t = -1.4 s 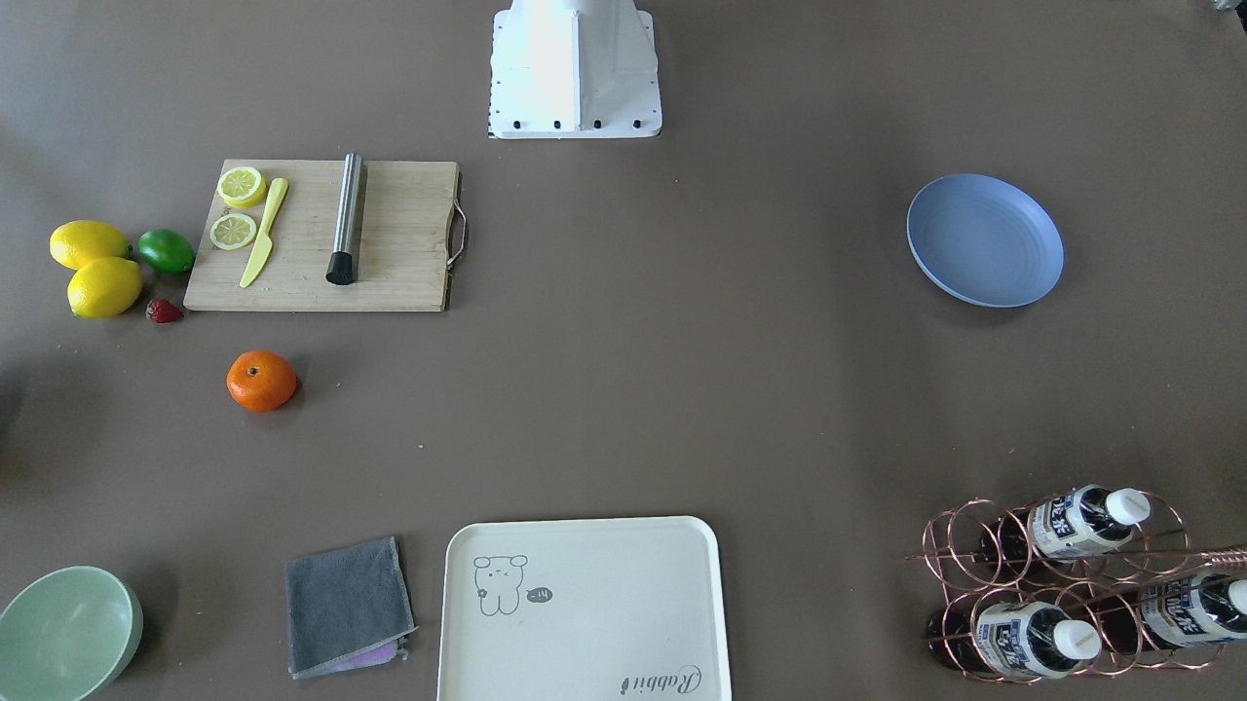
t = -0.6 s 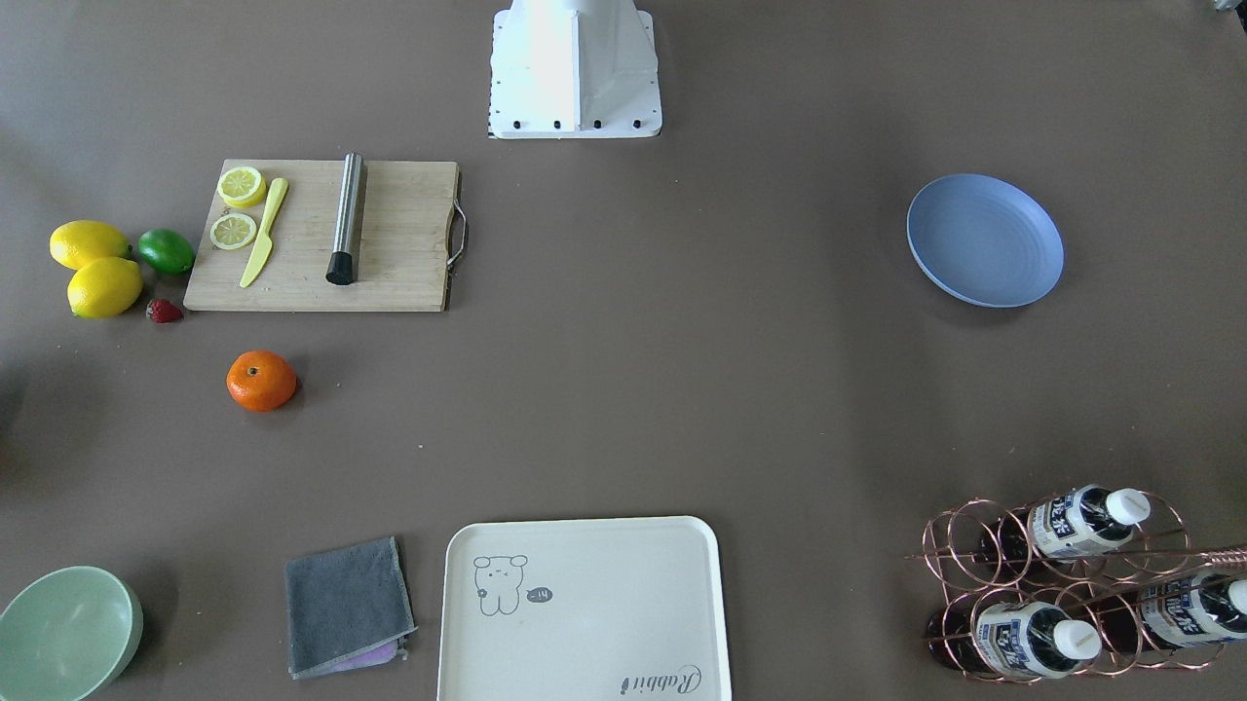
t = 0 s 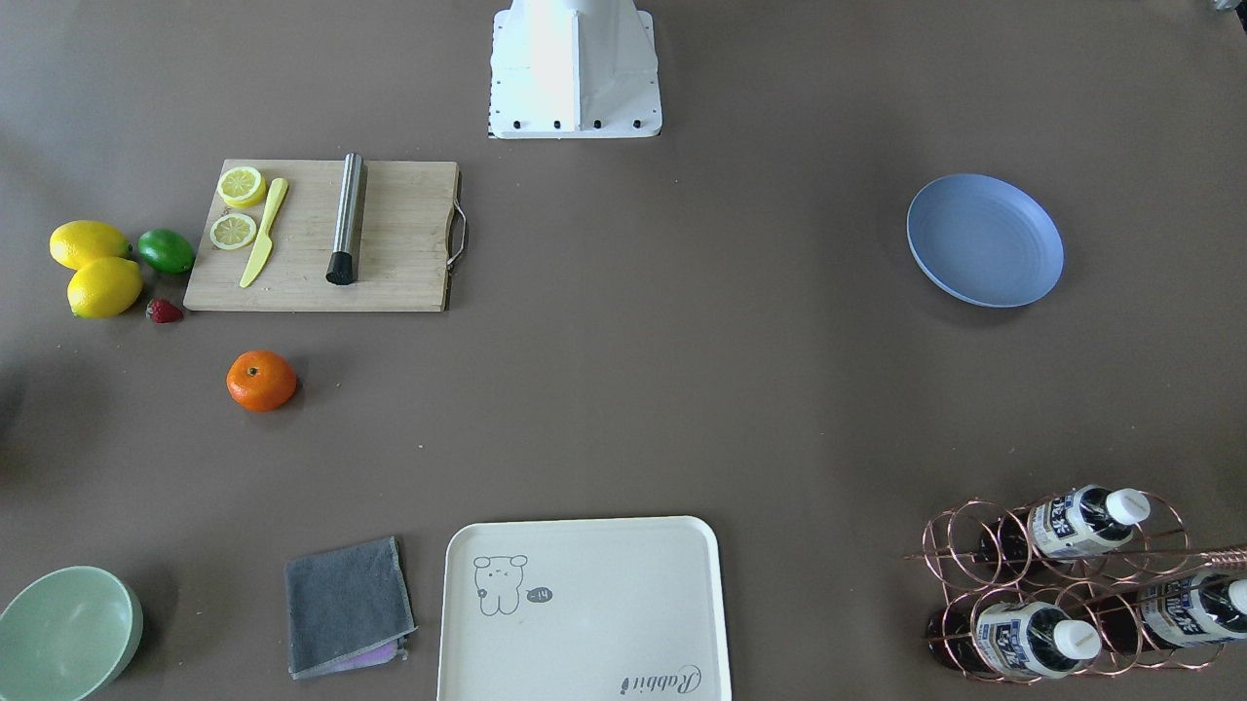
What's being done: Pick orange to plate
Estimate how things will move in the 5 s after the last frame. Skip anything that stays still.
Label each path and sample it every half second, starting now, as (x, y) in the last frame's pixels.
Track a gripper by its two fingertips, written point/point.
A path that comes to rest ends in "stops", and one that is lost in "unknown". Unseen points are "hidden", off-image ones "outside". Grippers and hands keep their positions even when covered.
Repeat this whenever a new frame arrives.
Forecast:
blue plate: (984, 240) (984, 240) (984, 240) (984, 240) (984, 240) (984, 240) (952, 251) (882, 276) (812, 302) (727, 315) (634, 323)
robot's left gripper: outside outside outside/(1244, 244) (1178, 278)/(1120, 259) (1108, 275)/(1058, 257) (1080, 272)/(1047, 259) (1043, 255)/(1040, 254) (1013, 240)/(1011, 239) (916, 303)/(914, 302) (739, 339)/(737, 339) (643, 331)/(640, 330)

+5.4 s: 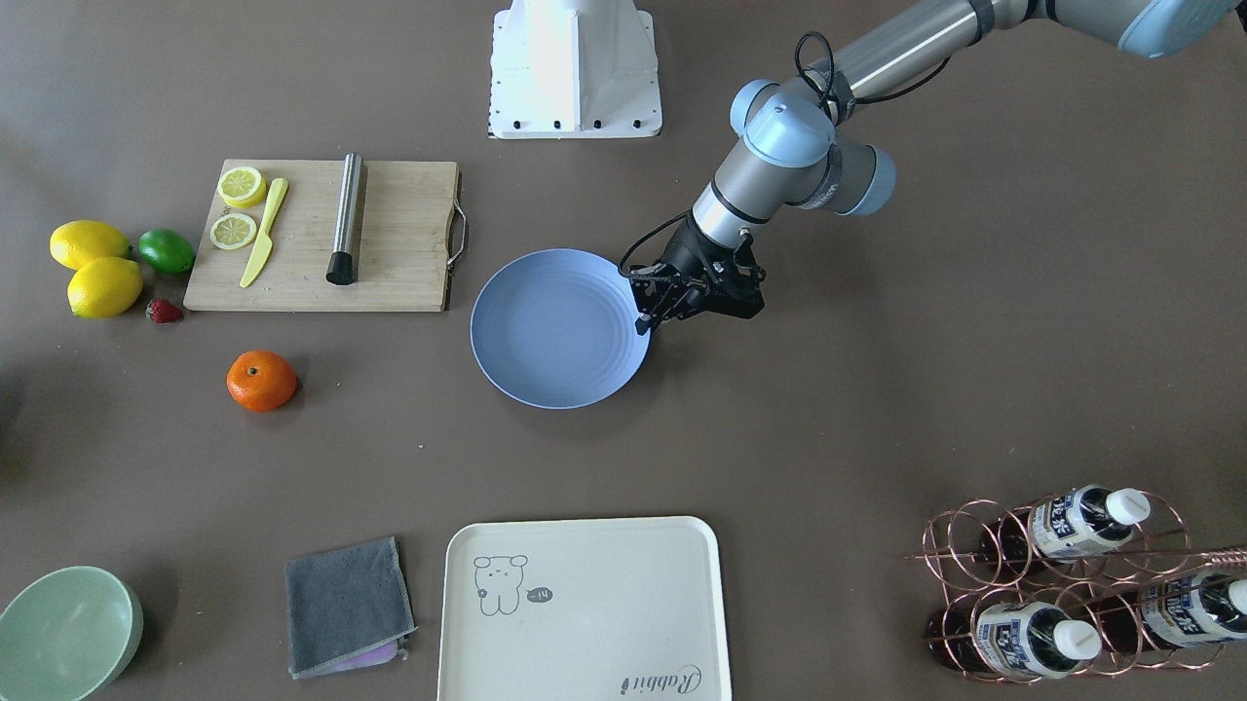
orange: (261, 380) (261, 380) (261, 380) (261, 380) (261, 380) (261, 380) (261, 380) (261, 380) (289, 374) (324, 367) (387, 357)
robot's left gripper: (646, 338)/(643, 338) (692, 354)/(657, 349) (917, 376)/(857, 362) (1207, 361)/(1138, 338) outside outside outside outside outside stops
robot's right gripper: outside outside outside (124, 360)/(39, 364) (182, 363)/(98, 368) (242, 366)/(163, 369) (291, 377)/(217, 381) (302, 384)/(232, 388) (304, 386)/(237, 389) (312, 381)/(254, 385) (437, 363)/(380, 355)

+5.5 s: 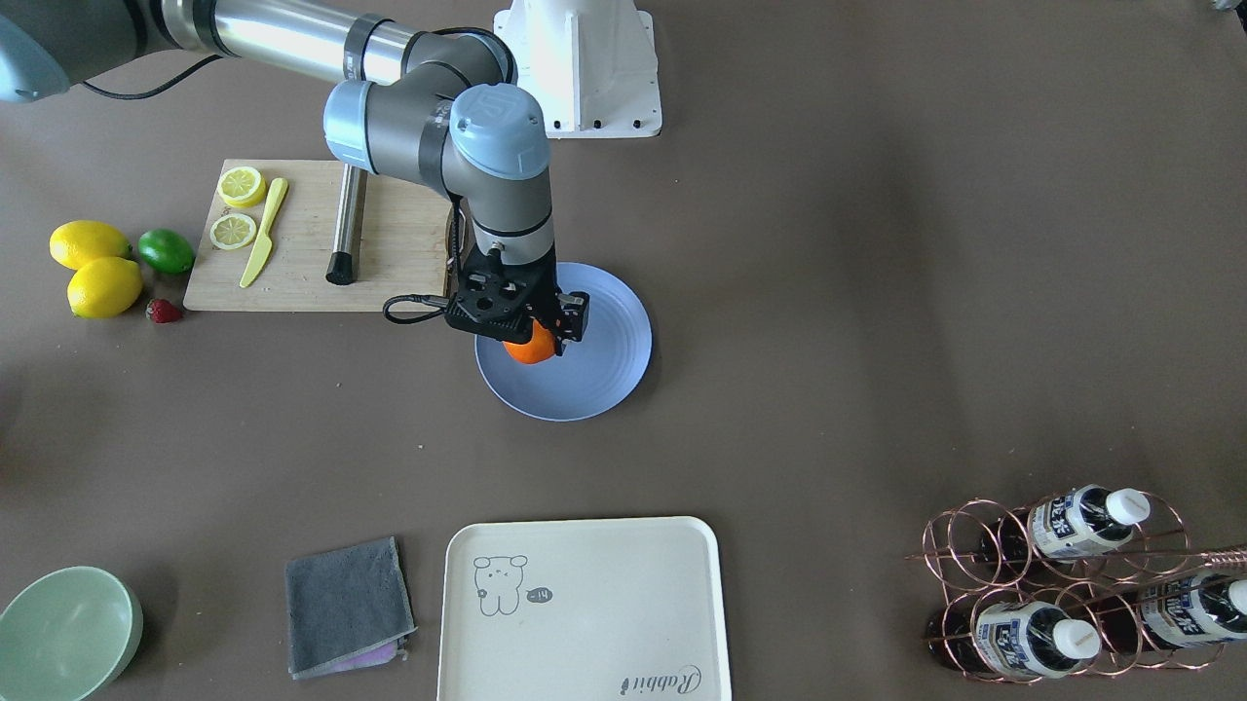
orange: (530, 337) (562, 330) (564, 337) stops
robot's right gripper: (567, 347)/(514, 333) (599, 345)/(547, 331) (595, 352)/(536, 337) (575, 375)/(505, 358) (379, 392)/(297, 385) (104, 368)/(9, 373) outside outside stops

